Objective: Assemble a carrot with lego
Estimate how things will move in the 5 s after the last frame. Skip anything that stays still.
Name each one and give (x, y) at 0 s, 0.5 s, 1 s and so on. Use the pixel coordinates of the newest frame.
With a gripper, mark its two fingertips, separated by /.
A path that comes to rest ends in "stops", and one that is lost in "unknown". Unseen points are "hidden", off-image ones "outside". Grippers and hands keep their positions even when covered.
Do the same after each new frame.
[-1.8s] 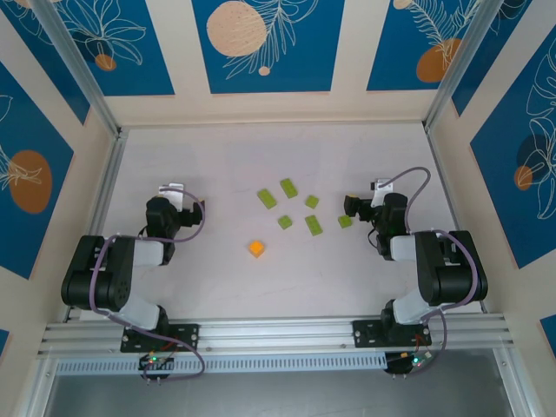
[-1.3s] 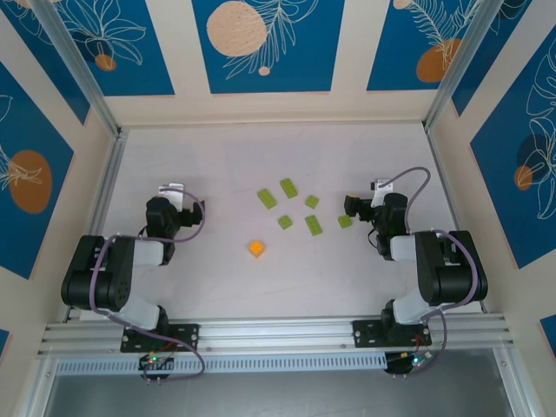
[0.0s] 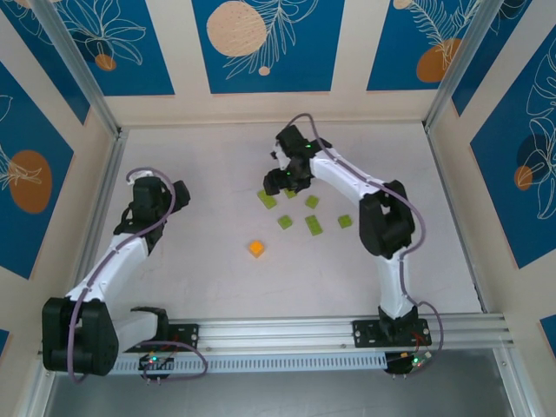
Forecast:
long green lego brick: (267, 199) (267, 199) (267, 199) (267, 199) (267, 199) (268, 199) (271, 203) (265, 222) (259, 242) (257, 245) (255, 246)
robot's right gripper: (271, 191)/(291, 186) (258, 191)/(274, 186) (261, 197)/(276, 192) (262, 200)/(276, 194) (262, 201)/(275, 196) (264, 201)/(273, 197) (268, 204)/(275, 202) (264, 232)/(271, 228) (255, 243)/(262, 239) stops

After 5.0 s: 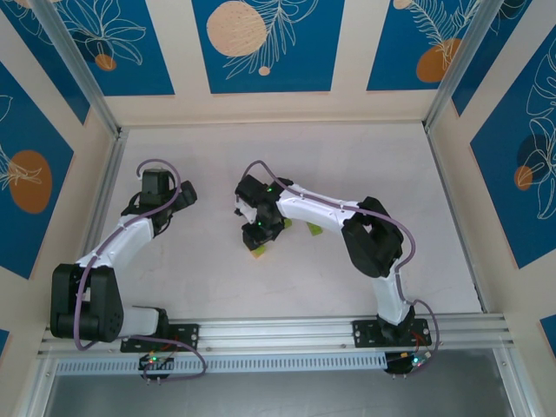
orange lego block: (256, 248) (256, 250) (256, 251) (255, 252) (256, 252) (256, 253) (256, 253) (257, 246) (260, 221) stops
long green lego brick: (255, 246) (255, 247) (255, 248) (255, 249) (255, 250) (255, 250) (255, 250) (256, 244) (260, 218) stops
robot's right gripper: (253, 247)/(260, 243) (254, 247)/(261, 243) (254, 248)/(261, 244) (252, 251)/(259, 247) (252, 252)/(259, 247) (253, 251)/(260, 247) (254, 252)/(261, 248) (256, 249)/(262, 245) (258, 219)/(264, 215) (257, 222)/(264, 218) (253, 210)/(267, 202)

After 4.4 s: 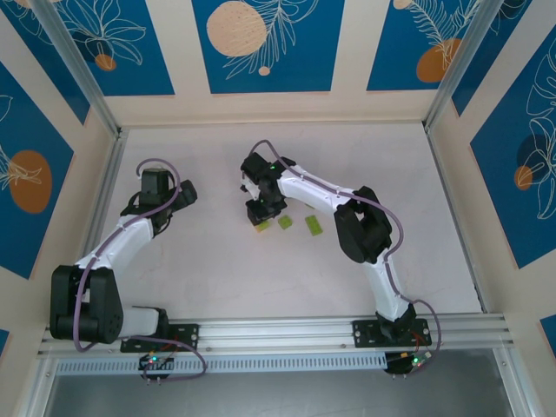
robot's right gripper: (257, 222)/(264, 218) (254, 216)/(267, 209) (273, 174)/(288, 169) (285, 182)/(299, 179) (284, 179)/(298, 176) (280, 181)/(295, 177) (280, 188)/(295, 183) (281, 195)/(294, 190) (282, 193)/(293, 190) (283, 194)/(292, 191) (280, 190)/(291, 186)

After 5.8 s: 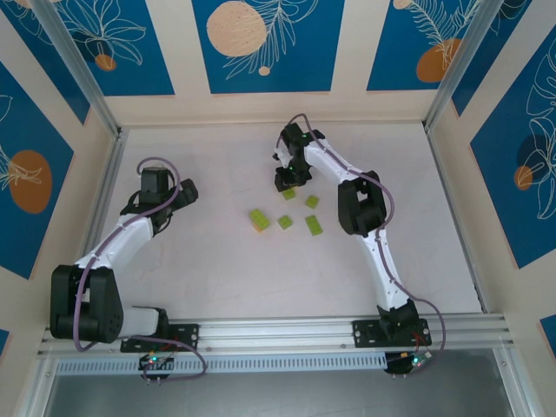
long green lego brick: (286, 189) (274, 203) (260, 214) (259, 216) stops
robot's right gripper: (281, 190)/(288, 188) (270, 203)/(277, 199) (255, 213)/(262, 209) (256, 216)/(263, 212) (255, 216)/(263, 212) (255, 217)/(262, 213) (254, 218)/(262, 214) (255, 219)/(262, 215) (255, 218)/(262, 214) (254, 220)/(262, 215) (254, 224)/(267, 217)

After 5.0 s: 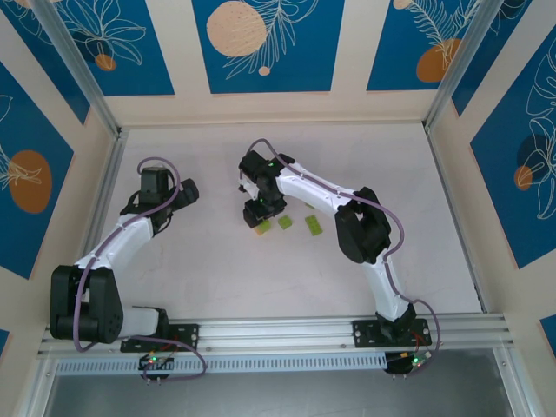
small square green lego brick: (285, 222) (285, 222) (285, 222) (285, 222) (285, 222) (285, 222) (285, 222) (286, 221) (281, 215) (267, 210) (260, 214)
robot's right gripper: (254, 224)/(267, 217) (265, 201)/(280, 194) (283, 219)/(298, 213) (281, 227)/(295, 221) (279, 223)/(292, 217) (281, 223)/(290, 219) (281, 223)/(290, 219) (282, 222)/(289, 219) (281, 209)/(288, 206) (261, 209)/(268, 206) (258, 213)/(265, 210)

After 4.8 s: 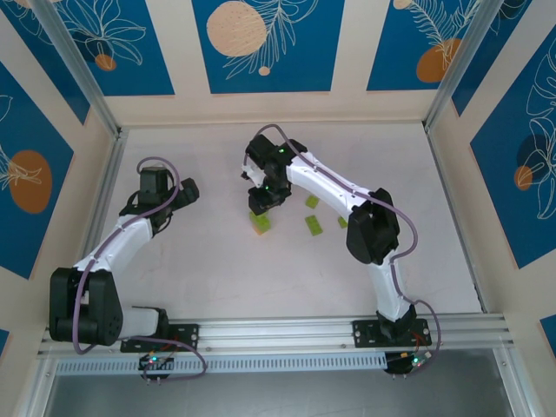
robot's right gripper: (258, 212)/(265, 208) (258, 215)/(265, 211) (258, 216)/(265, 212) (256, 217)/(262, 213) (256, 218)/(263, 214) (256, 218)/(263, 214) (260, 224)/(266, 220) (260, 230)/(270, 223) (257, 217)/(272, 208) (301, 223)/(318, 217) (306, 228)/(321, 223)

